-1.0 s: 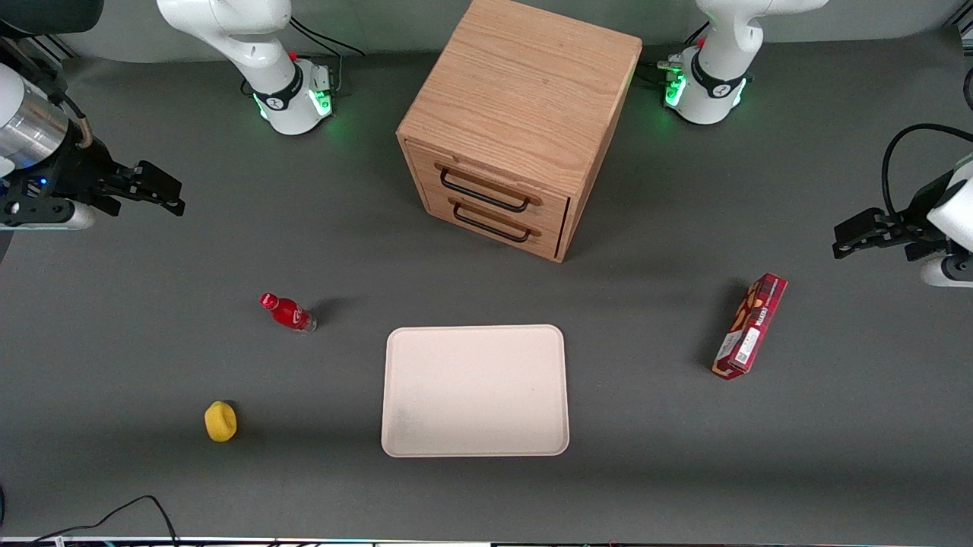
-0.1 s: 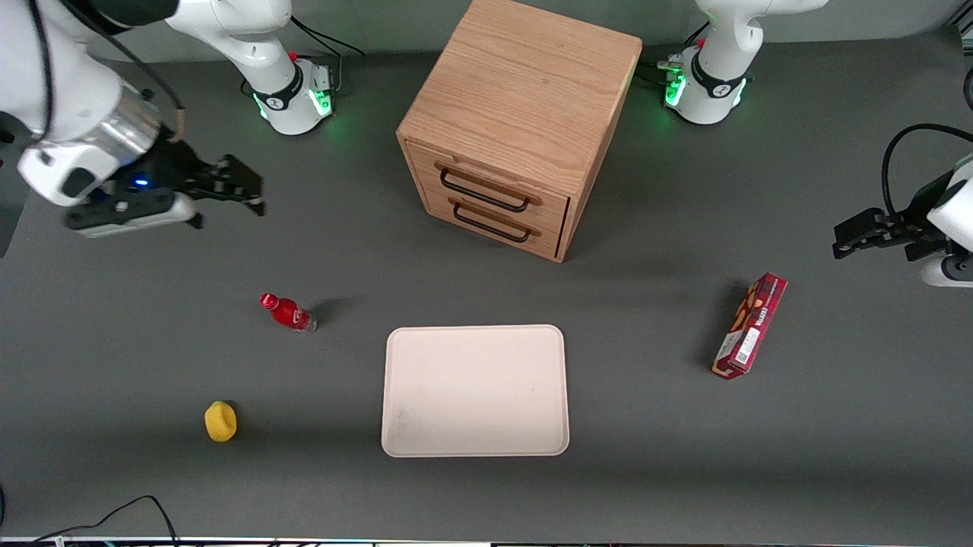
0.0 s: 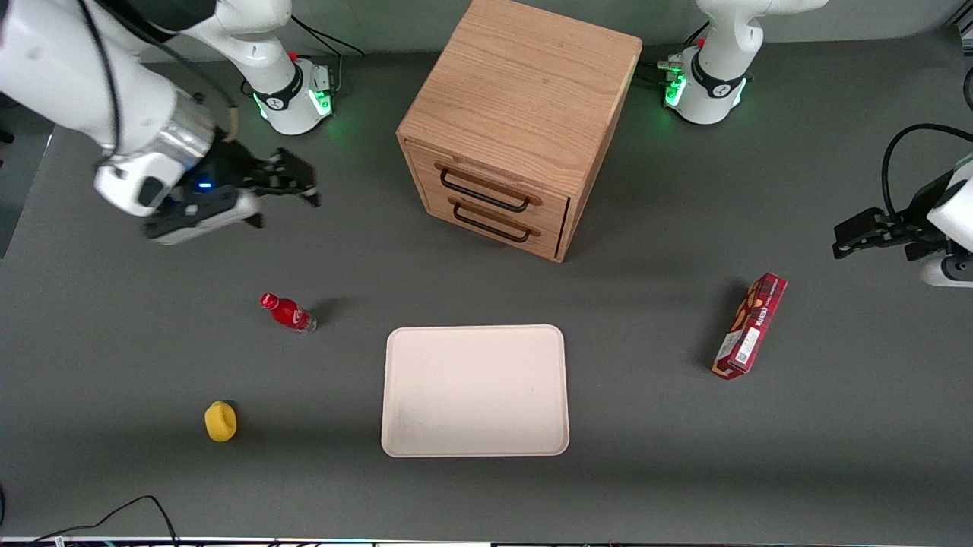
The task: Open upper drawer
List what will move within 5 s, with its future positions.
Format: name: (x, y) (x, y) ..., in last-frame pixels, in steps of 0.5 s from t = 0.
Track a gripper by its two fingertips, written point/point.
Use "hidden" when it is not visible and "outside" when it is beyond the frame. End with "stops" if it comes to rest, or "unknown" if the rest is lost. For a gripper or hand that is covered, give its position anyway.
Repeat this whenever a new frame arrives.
wooden upper drawer with black handle: (509, 141) (509, 141) (509, 141) (509, 141) (509, 141) (508, 144) (499, 161) (490, 180) (477, 208) (465, 230) (459, 243)
gripper: (259, 222)/(311, 203) (391, 222)/(431, 181) (448, 240)/(473, 194) (460, 242)/(479, 197) (464, 236)/(482, 192) (469, 242)/(485, 197) (457, 272)/(473, 228) (444, 292)/(462, 248) (412, 322)/(433, 277) (393, 352)/(416, 306) (382, 365)/(407, 319)

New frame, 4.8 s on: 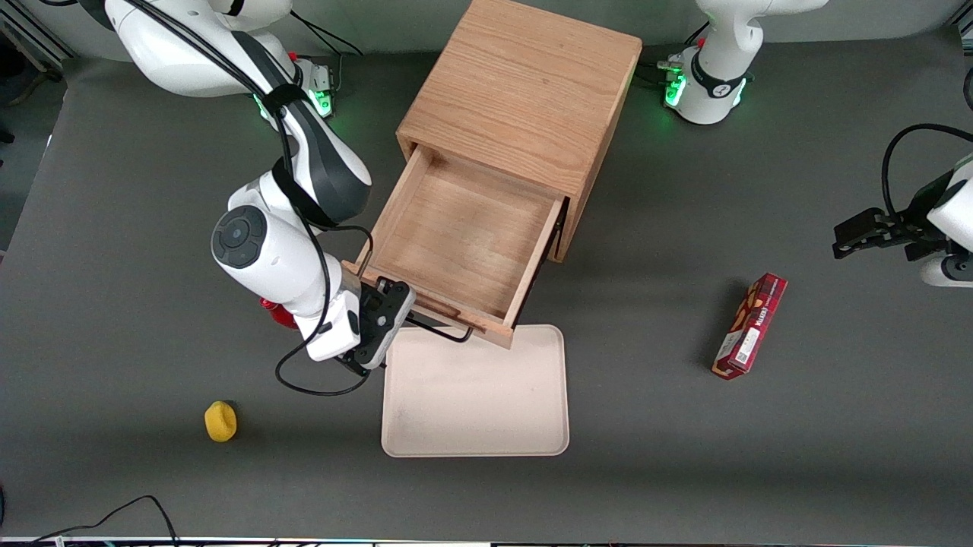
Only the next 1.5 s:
gripper: (383, 364)/(409, 318) (382, 366)/(409, 320) (333, 355)/(373, 311) (158, 285)/(211, 263)

